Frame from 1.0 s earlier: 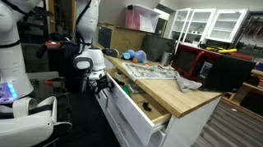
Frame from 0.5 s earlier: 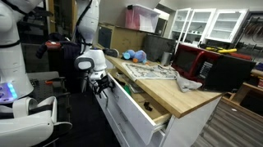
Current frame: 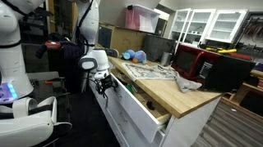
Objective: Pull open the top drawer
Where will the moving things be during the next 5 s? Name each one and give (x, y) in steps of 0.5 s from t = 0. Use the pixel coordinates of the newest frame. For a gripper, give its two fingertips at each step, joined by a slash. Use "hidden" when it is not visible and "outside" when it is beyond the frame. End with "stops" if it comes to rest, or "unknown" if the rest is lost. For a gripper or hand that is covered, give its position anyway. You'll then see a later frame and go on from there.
white drawer with wooden interior: (135, 103) (137, 103) (138, 103) (138, 103) (138, 103) (138, 103) (134, 103) (126, 103) (118, 103) stops
gripper: (105, 97)/(115, 92) (108, 91)/(118, 86) (112, 80)/(121, 74) (116, 78)/(125, 72) (119, 86)/(129, 81) (120, 94)/(131, 89) (113, 92)/(124, 88) (97, 90)/(109, 87) (88, 89)/(101, 85) (96, 76)/(106, 70) (97, 70)/(105, 64)

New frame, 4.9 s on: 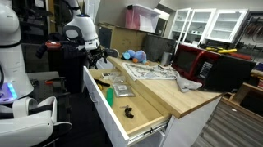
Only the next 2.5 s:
gripper: (97, 69)/(106, 63) (98, 75)/(106, 69) (103, 76)/(110, 70) (104, 77)/(110, 70) (112, 75)/(115, 69) (116, 66)/(115, 61)

